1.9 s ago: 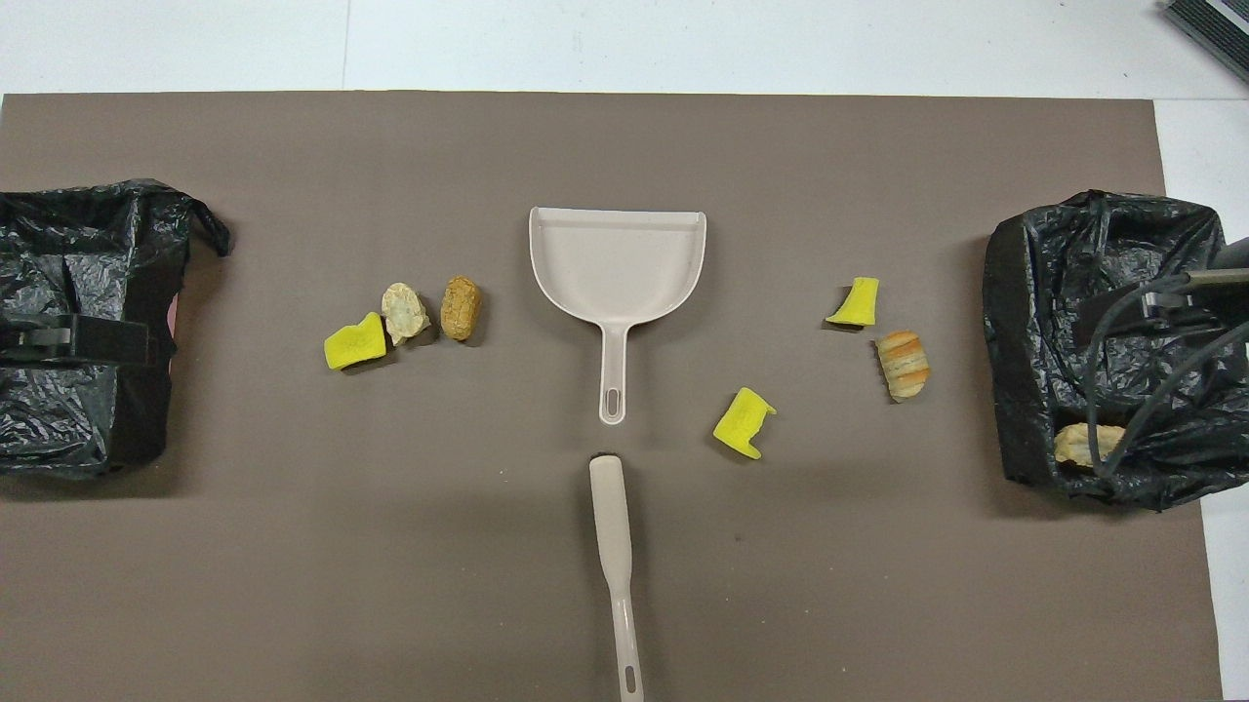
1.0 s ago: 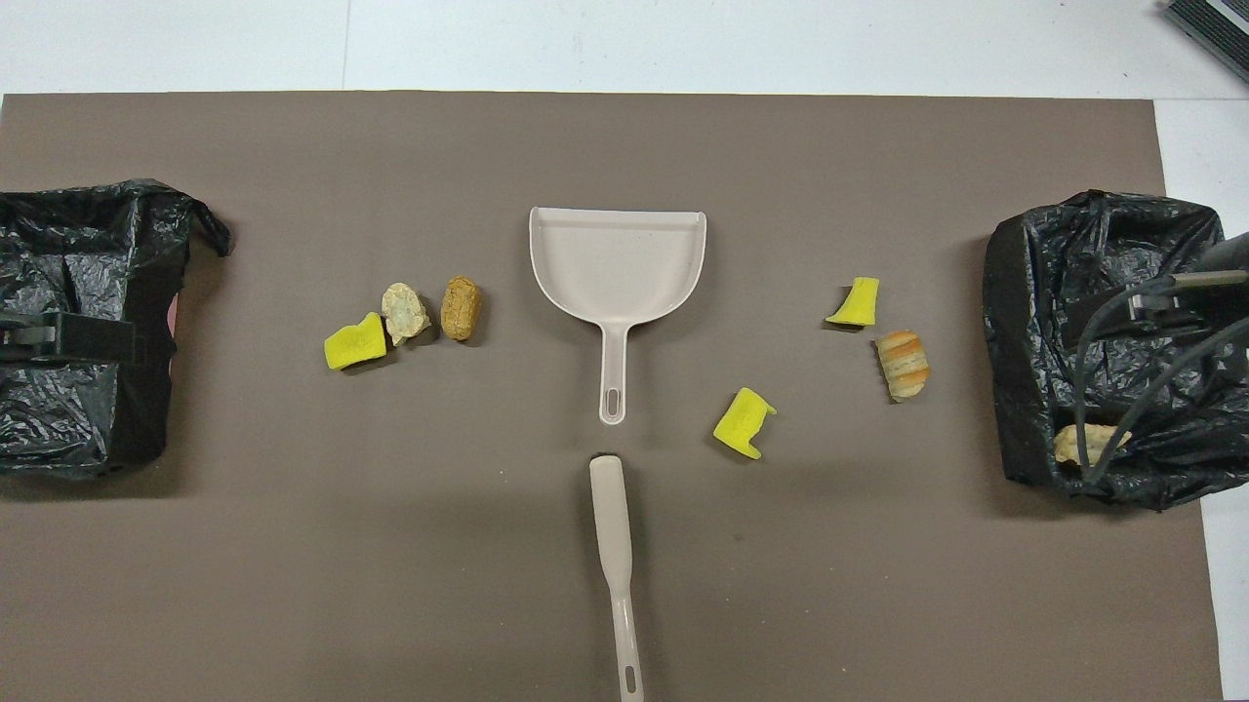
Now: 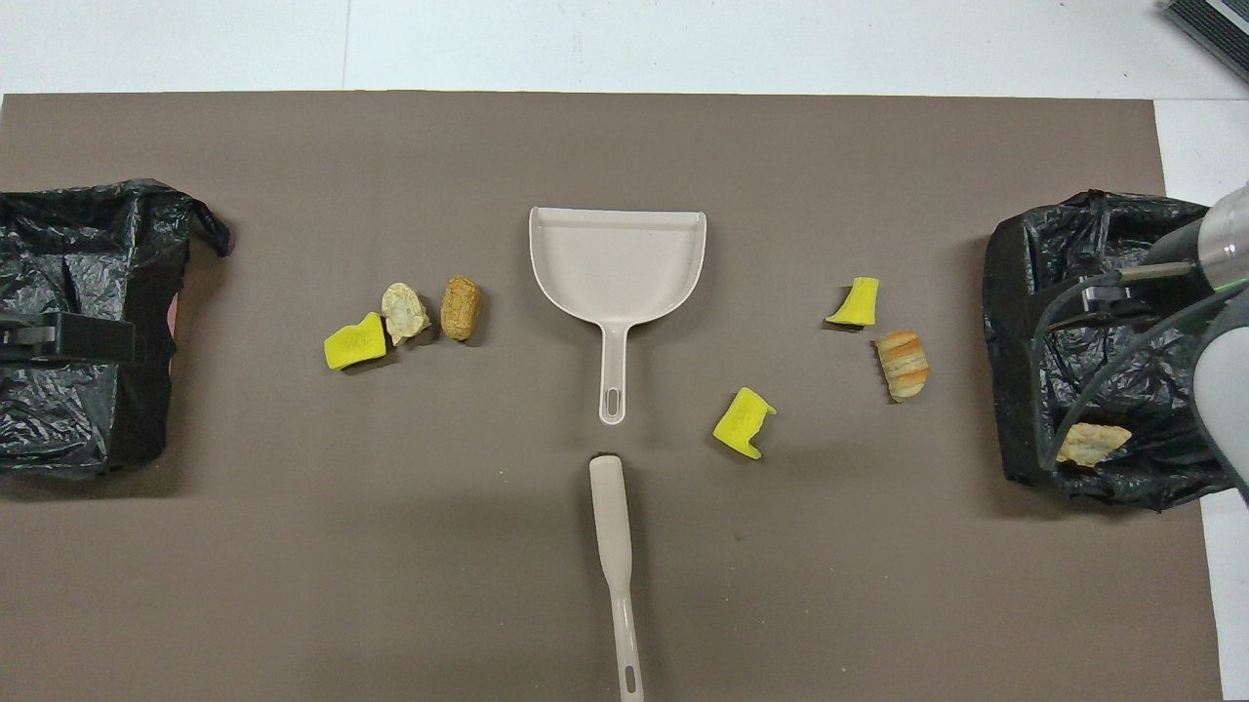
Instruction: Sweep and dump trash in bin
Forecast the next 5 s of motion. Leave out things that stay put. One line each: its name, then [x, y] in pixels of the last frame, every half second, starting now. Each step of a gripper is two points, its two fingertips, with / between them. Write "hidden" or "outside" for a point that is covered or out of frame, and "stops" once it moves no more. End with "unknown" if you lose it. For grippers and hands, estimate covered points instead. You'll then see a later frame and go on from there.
robot's right gripper: [1130, 320]/[1030, 325] [1113, 314]/[1014, 321] [1113, 314]/[1014, 321] [1112, 315]/[1013, 322] [1112, 315]/[1013, 322] [1111, 315]/[1012, 322] [1110, 315]/[1011, 323] [1109, 316]/[1010, 323] [1081, 316]/[983, 328] [1031, 320]/[936, 336] [860, 325]/[774, 338]

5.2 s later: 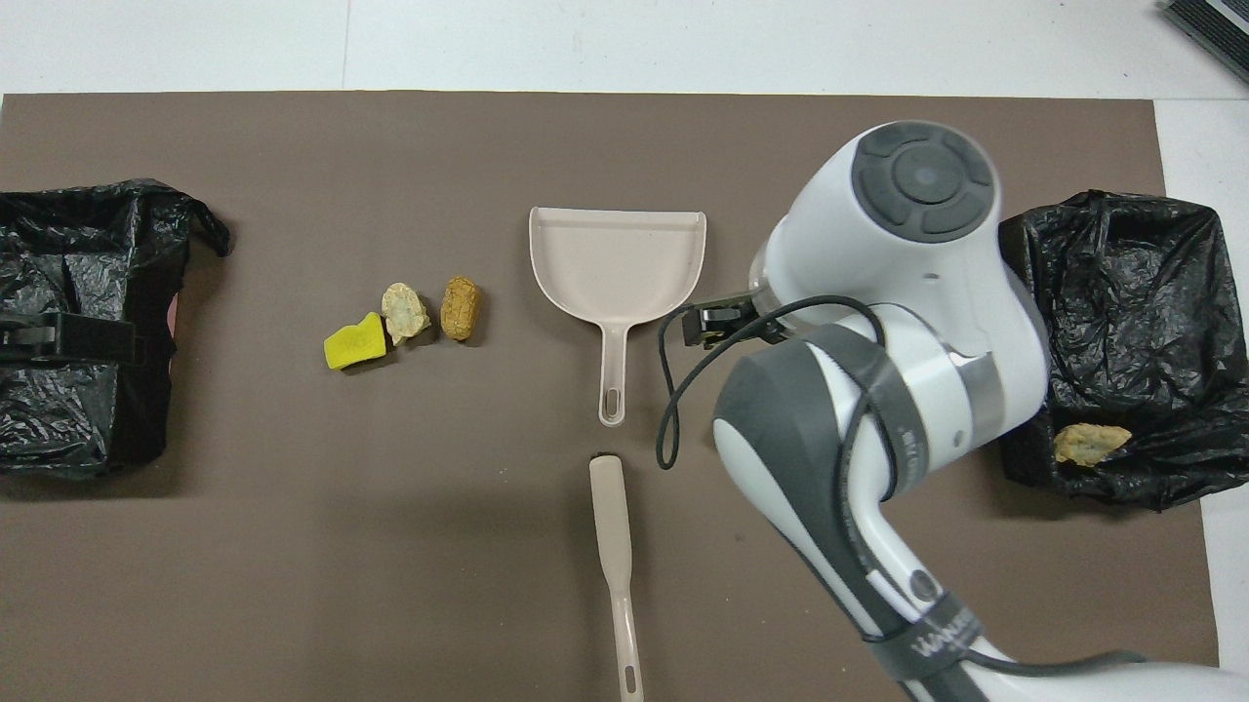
beige dustpan: [617, 285] [617, 285] [617, 285] [616, 284] [611, 279] [613, 247] [671, 239] [718, 273] [741, 292] [742, 314] [741, 327]
robot's left gripper: [131, 348]/[17, 354] [131, 348]/[17, 354] [131, 348]/[17, 354] [148, 350]/[33, 353] [162, 384]/[48, 387] [225, 431]/[113, 432] [406, 513]/[306, 510] [593, 556]/[510, 556] [657, 598]/[580, 596] [658, 622]/[587, 619] [632, 610]/[608, 609]
robot's right gripper: [790, 329]/[705, 337] [665, 336]/[587, 334] [634, 353]/[564, 352] [633, 367]/[587, 367] [626, 363]/[602, 365] [649, 330]/[625, 337] [749, 309]/[727, 323] [815, 318]/[800, 339] [852, 308]/[844, 332] [855, 321]/[850, 346] [857, 325]/[852, 350]

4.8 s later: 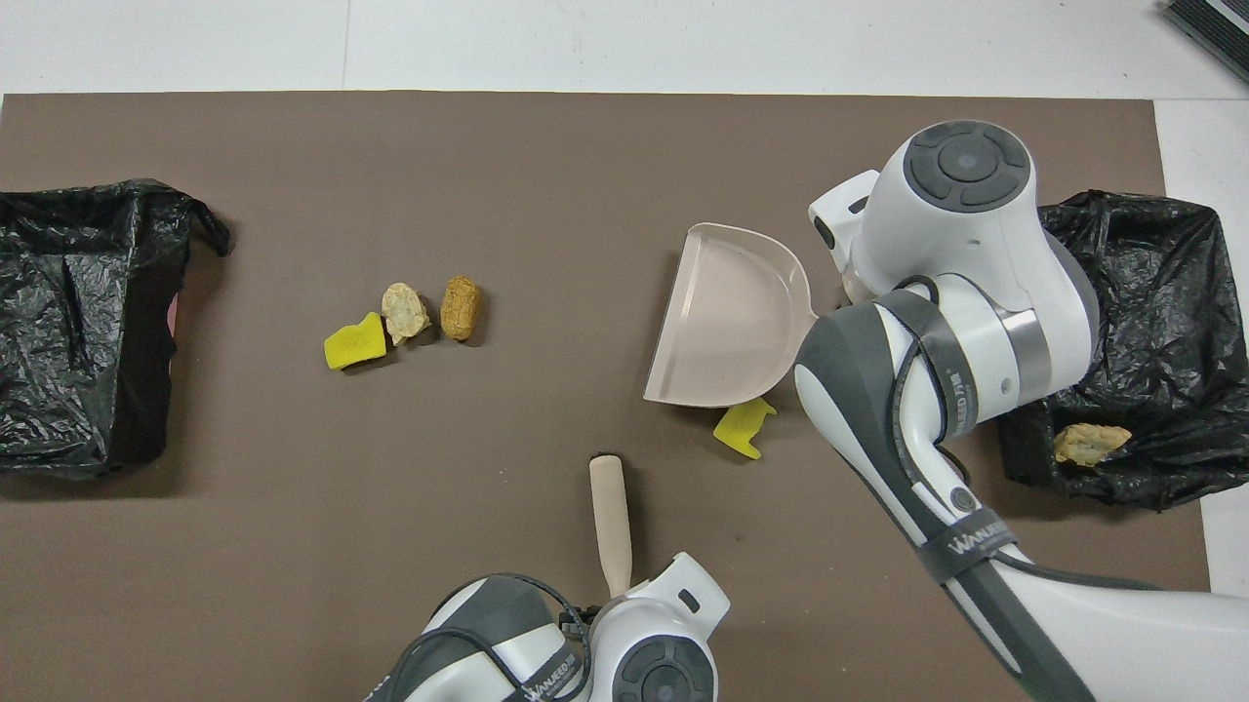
beige dustpan: [746, 322] [735, 333] [709, 342] [674, 355] [652, 367] [639, 367] [620, 365] [615, 361] [617, 358] [635, 345] [703, 316]
beige hand brush: [617, 566] [599, 551] [498, 500] [336, 434] [278, 400] [303, 369] [366, 352] [466, 371] [527, 393] [511, 410] [501, 477]
yellow sponge piece: [355, 343] [355, 343] [355, 343] [355, 343] [355, 343] [355, 337] [397, 318] [512, 351] [577, 362] [619, 354] [688, 327]
pale bread piece: [404, 312] [404, 312] [404, 312] [404, 312] [404, 312] [404, 312] [432, 305] [545, 331] [597, 345] [632, 339] [695, 311]
golden brown bread piece: [461, 308] [461, 308] [461, 308] [461, 308] [461, 308] [461, 308] [474, 306] [542, 293] [586, 299] [612, 293] [664, 267]
robot's left gripper: [650, 615]/[597, 613] [623, 599]/[602, 599] [537, 542]/[513, 545] [350, 468]/[326, 474] [278, 443]/[255, 447] [316, 404]/[295, 405] [376, 389]/[356, 389] [471, 407]/[451, 405] [555, 437]/[535, 437] [528, 439]/[506, 440] [512, 516]/[487, 519]
robot's right gripper: [857, 324]/[852, 349] [854, 329]/[851, 354] [817, 332]/[816, 358] [769, 332]/[770, 357] [741, 340]/[743, 365] [733, 339]/[734, 364] [712, 343]/[713, 368] [710, 342]/[709, 367] [710, 343]/[710, 367] [728, 330]/[727, 354] [790, 292]/[792, 317]

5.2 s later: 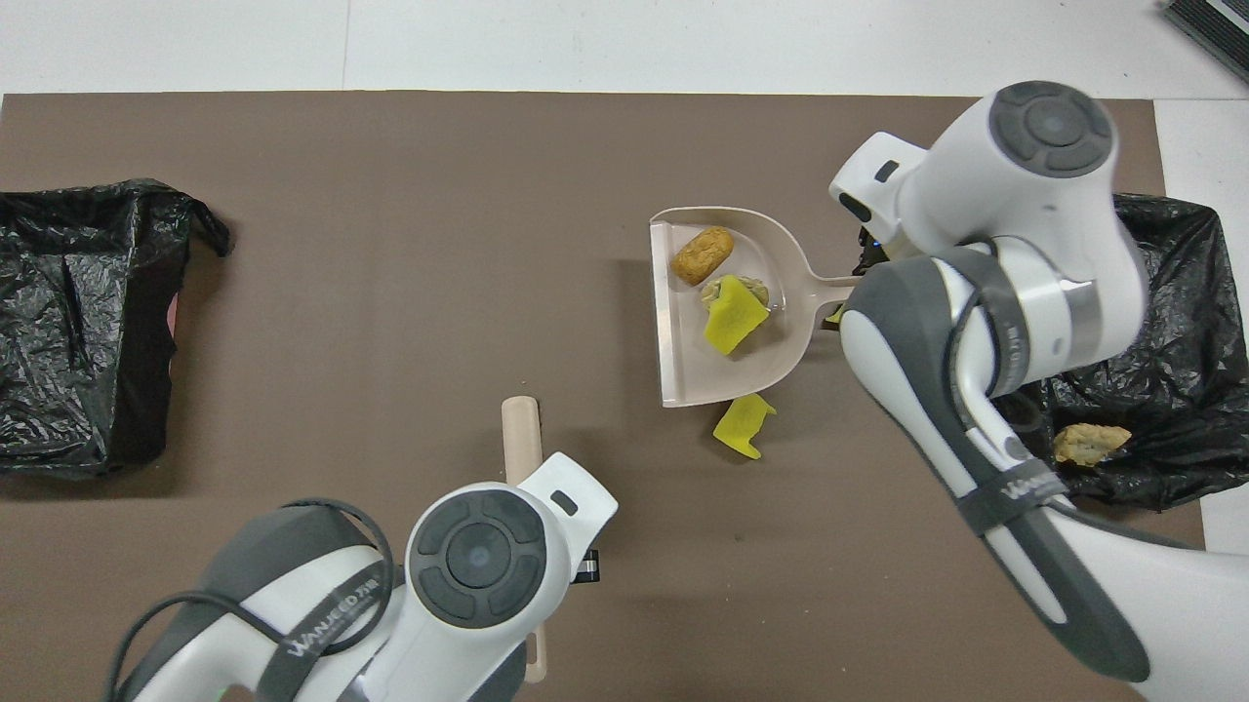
beige dustpan: [746, 302] [887, 271] [1077, 282] [1199, 290] [1214, 287] [1240, 292] [1198, 284] [1108, 294] [984, 304] [831, 301] [685, 313]
beige hand brush: [527, 528] [533, 560] stops
yellow sponge piece: [734, 314] [881, 284] [1064, 296] [1184, 305] [1110, 325] [1123, 315] [1124, 314] hidden [1124, 314] hidden [1124, 314]
pale bread piece: [736, 296] [875, 266] [1051, 276] [1179, 282] [1067, 290] [1064, 291] [1064, 291] hidden hidden hidden [1064, 291]
golden brown bread piece: [703, 253] [843, 217] [1026, 227] [1150, 242] [1075, 253] [1059, 255] [1058, 255] [1058, 255] hidden hidden [1058, 255]
robot's left gripper: [542, 565]/[518, 567] [548, 598]/[526, 599] [547, 595]/[525, 596] [546, 587]/[513, 589] [556, 517]/[477, 530] [469, 438]/[383, 455] [338, 398]/[248, 412] [239, 398]/[144, 408] [176, 395]/[75, 407] [123, 402]/[4, 410] [124, 367]/[6, 373]
robot's right gripper: [855, 276]/[858, 301] [1013, 245]/[1016, 273] [1235, 280]/[1238, 309] outside outside outside outside outside [1131, 370]/[1111, 395] [927, 388]/[900, 403] [709, 399]/[682, 403]

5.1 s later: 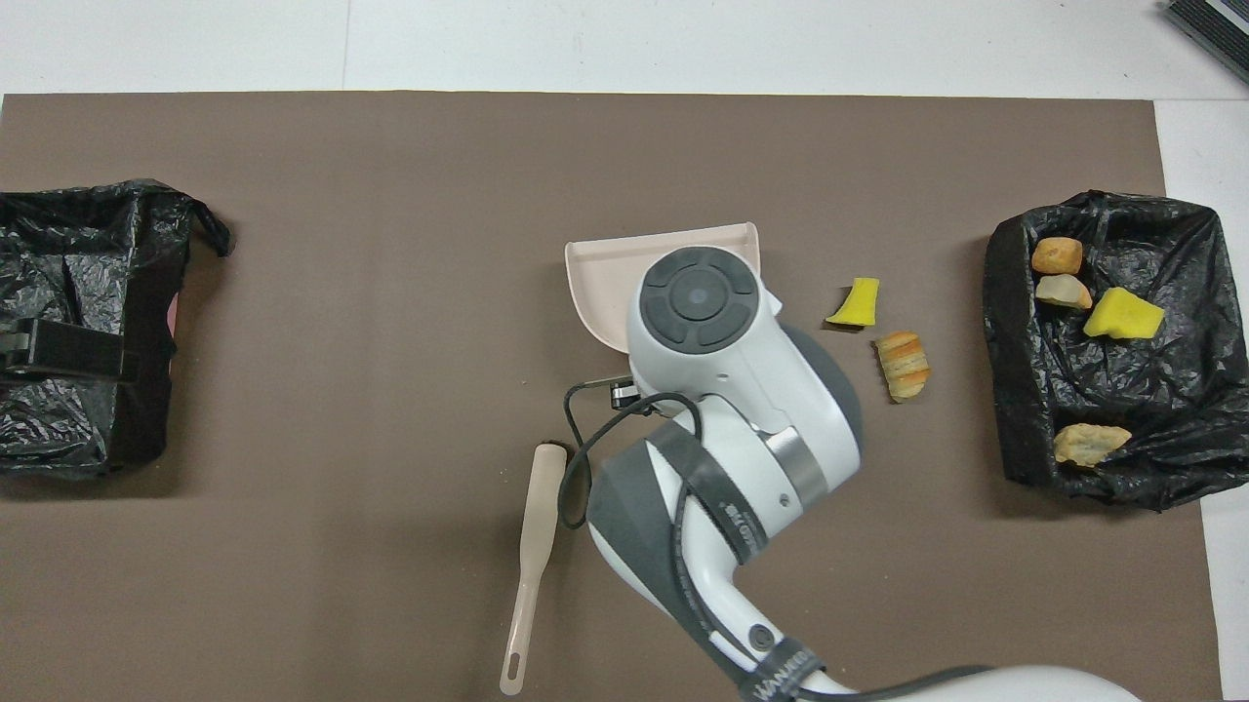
beige dustpan: [669, 314] [606, 310] [603, 310] [603, 310] [603, 310] [603, 310] [603, 310] [603, 310] [601, 309] [599, 309] [589, 293]
robot's left gripper: [124, 366]/[5, 371] [124, 366]/[6, 369] [119, 367]/[1, 370] [124, 325]/[7, 328] [302, 248]/[199, 260] [258, 274]/[149, 275] [449, 251]/[355, 264] [618, 337]/[540, 346] [629, 380]/[555, 386] [629, 388]/[570, 390] [601, 382]/[577, 382]
robot's right gripper: [694, 401]/[667, 404] [616, 387]/[587, 387] [692, 318]/[611, 315] [889, 245]/[802, 268] [1121, 240]/[1028, 266] [1165, 312]/[1062, 317] [1183, 343]/[1078, 347] stops

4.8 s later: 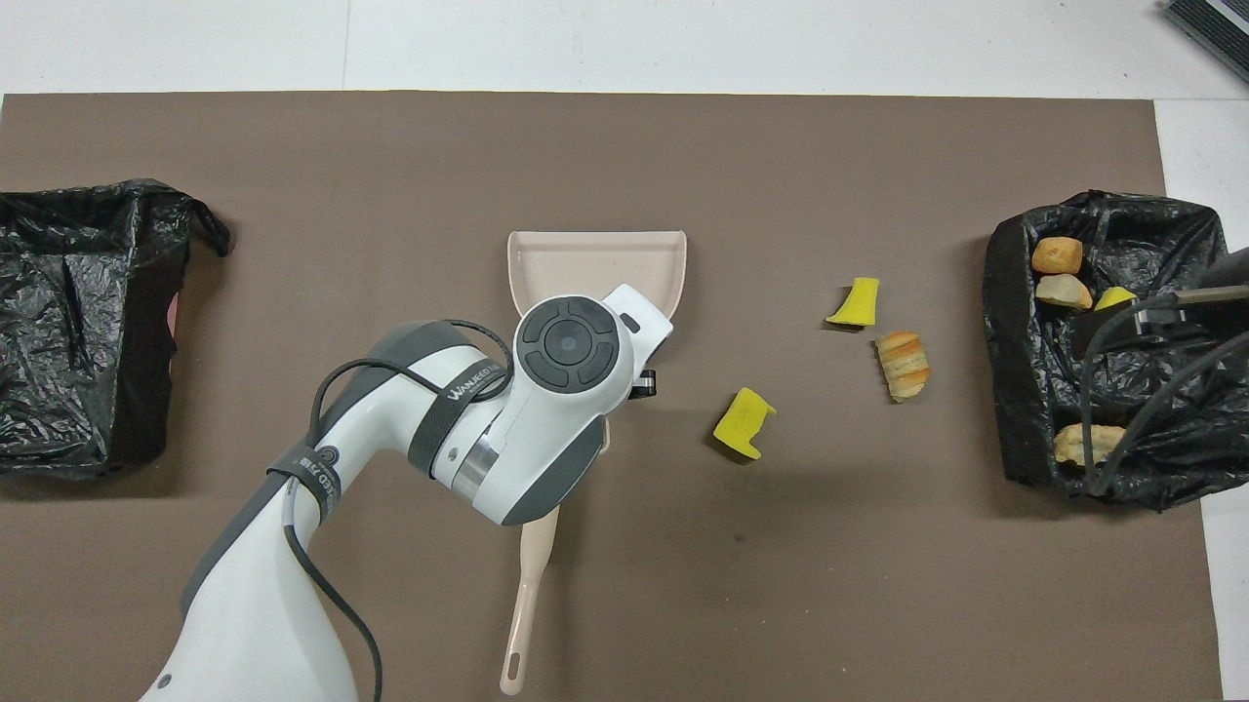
beige dustpan: [597, 308] [562, 266] [445, 240] [361, 279] [338, 307] [343, 312] [345, 312] [358, 314] [373, 320] [375, 327] [376, 331]
robot's left gripper: [610, 389]/[586, 389] [554, 351]/[530, 346] [358, 329]/[336, 311] [209, 335]/[199, 311] [224, 338]/[217, 313] [229, 344]/[223, 319] [231, 344]/[224, 320] [247, 355]/[239, 331] [265, 358]/[256, 334] [268, 370]/[259, 347] [268, 372]/[259, 349]
robot's right gripper: [1183, 343]/[1078, 347] [1113, 360]/[1012, 368] [962, 441]/[863, 440] [760, 503]/[668, 490] [609, 571]/[529, 552] [582, 615]/[508, 597] [568, 631]/[507, 620] [560, 629]/[510, 621] [553, 626]/[509, 619] [555, 622]/[513, 615] [538, 616]/[518, 612]

